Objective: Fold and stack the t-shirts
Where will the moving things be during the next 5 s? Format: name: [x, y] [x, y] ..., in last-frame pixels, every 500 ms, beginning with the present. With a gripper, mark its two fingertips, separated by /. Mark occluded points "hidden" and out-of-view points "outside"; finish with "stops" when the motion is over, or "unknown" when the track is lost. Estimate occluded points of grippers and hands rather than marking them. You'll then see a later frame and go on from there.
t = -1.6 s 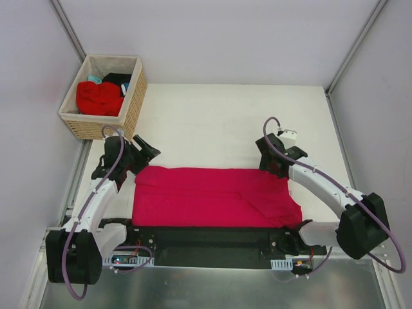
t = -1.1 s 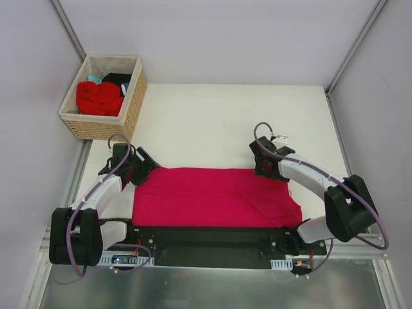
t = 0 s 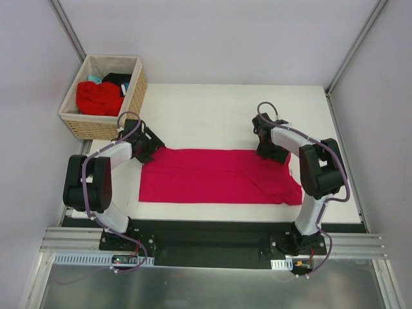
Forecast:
robot's left gripper: [154, 158]/[164, 146] [159, 151]/[170, 139] [154, 153]/[166, 143] [143, 171]/[157, 160] [144, 164]/[152, 156] [144, 157]/[147, 155] [145, 158]/[147, 156] [144, 160]/[144, 160] [144, 169]/[144, 169] [136, 175]/[149, 161] [139, 157]/[152, 142]
robot's right gripper: [266, 158]/[282, 163] [267, 146]/[284, 151] [252, 162]/[271, 163] [242, 169]/[261, 168] [245, 170]/[265, 168] [247, 173]/[267, 171] [247, 173]/[267, 171] [247, 173]/[267, 172] [247, 174]/[267, 172] [247, 174]/[267, 172] [244, 172]/[263, 170]

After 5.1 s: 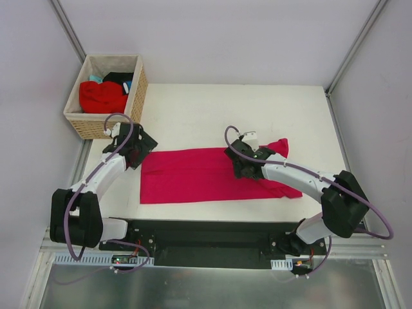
robot's left gripper: [141, 160]/[155, 145] [146, 167]/[159, 153] [147, 167]/[159, 153] [146, 167]/[158, 153] [146, 167]/[158, 153] [146, 167]/[158, 153] [146, 167]/[157, 153] [146, 167]/[158, 153] [156, 160]/[169, 148] [198, 170]/[214, 164] [234, 177]/[248, 172]
robot's right gripper: [244, 172]/[263, 170] [242, 173]/[261, 169] [230, 172]/[247, 168] [236, 168]/[252, 165] [245, 168]/[251, 166] [248, 168]/[248, 168] [251, 173]/[251, 173] [243, 177]/[257, 175] [254, 164]/[273, 162] [269, 171]/[288, 172] [271, 174]/[289, 176]

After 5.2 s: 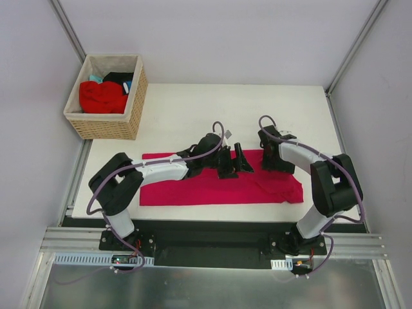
robot's left gripper: [240, 176]/[254, 171] [253, 179]/[267, 175] [256, 181]/[269, 177] [254, 178]/[267, 174] [251, 170]/[264, 166] [250, 169]/[263, 164] [244, 169]/[258, 164] [207, 164]/[222, 158] [170, 165]/[185, 155] [166, 160]/[181, 149] [160, 160]/[175, 148]
robot's right gripper: [271, 170]/[289, 173] [272, 163]/[290, 167] [285, 145]/[305, 153] [285, 155]/[305, 161] [276, 172]/[295, 176] [271, 186]/[290, 189] [268, 188]/[287, 190] [267, 169]/[286, 172] [266, 157]/[284, 161] [279, 139]/[296, 146] [279, 149]/[295, 157]

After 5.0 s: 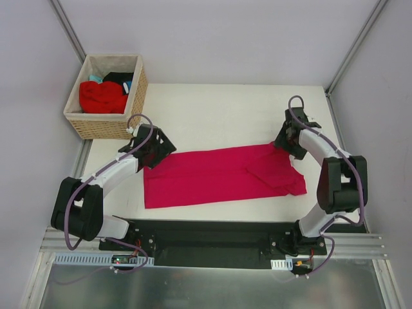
robot's right gripper: [279, 149]/[295, 157] [269, 158]/[286, 165] [256, 174]/[270, 177] [259, 179]/[267, 180] [264, 178]/[264, 178] [260, 181]/[260, 181] [255, 177]/[255, 177] [253, 177]/[253, 177] [253, 184]/[253, 184] [253, 157]/[274, 159] [274, 138]/[294, 142]

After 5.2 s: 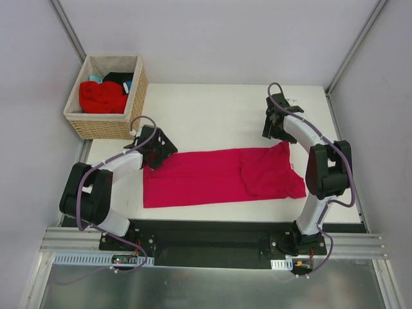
crimson t-shirt: [222, 176] [222, 176] [222, 176] [223, 177] [226, 183] stops
robot's left gripper: [163, 162]/[176, 151] [166, 156]/[179, 145] [164, 161]/[176, 149] [164, 161]/[176, 149] [163, 162]/[175, 149] [163, 162]/[175, 149] [163, 161]/[174, 149] [165, 156]/[177, 143] [160, 140]/[174, 129] [158, 150]/[174, 139] [154, 154]/[170, 143]
robot's right gripper: [272, 138]/[291, 142] [272, 140]/[291, 143] [280, 143]/[299, 148] [291, 154]/[309, 160] [301, 164]/[318, 173] [306, 166]/[322, 177] [314, 163]/[330, 177] [267, 148]/[287, 154] [262, 172]/[282, 177] [274, 155]/[292, 165] [273, 156]/[290, 167]

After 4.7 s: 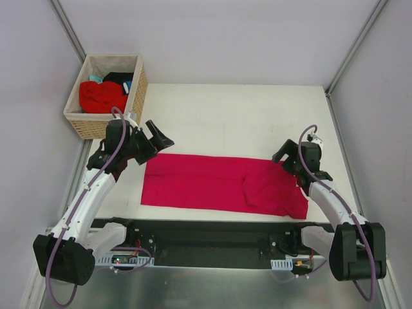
crimson t-shirt: [224, 184] [224, 182] [222, 173] [219, 163] [220, 161] [220, 161] [220, 160] [223, 160] [227, 160] [229, 161] [230, 162]
robot's left gripper: [157, 153]/[173, 142] [151, 154]/[167, 142] [147, 153]/[162, 140] [140, 153]/[154, 139] [174, 146]/[186, 138] [173, 187]/[185, 177] [171, 198]/[184, 187] [177, 205]/[193, 196] [211, 205]/[229, 201] [217, 203]/[235, 200] [197, 164]/[214, 160]
robot's right gripper: [274, 155]/[291, 166] [272, 154]/[288, 166] [264, 130]/[279, 141] [242, 104]/[257, 113] [257, 94]/[275, 103] [257, 121]/[277, 129] [259, 123]/[279, 130] [260, 128]/[280, 135] [262, 129]/[283, 136] [260, 130]/[280, 138] [243, 114]/[260, 122]

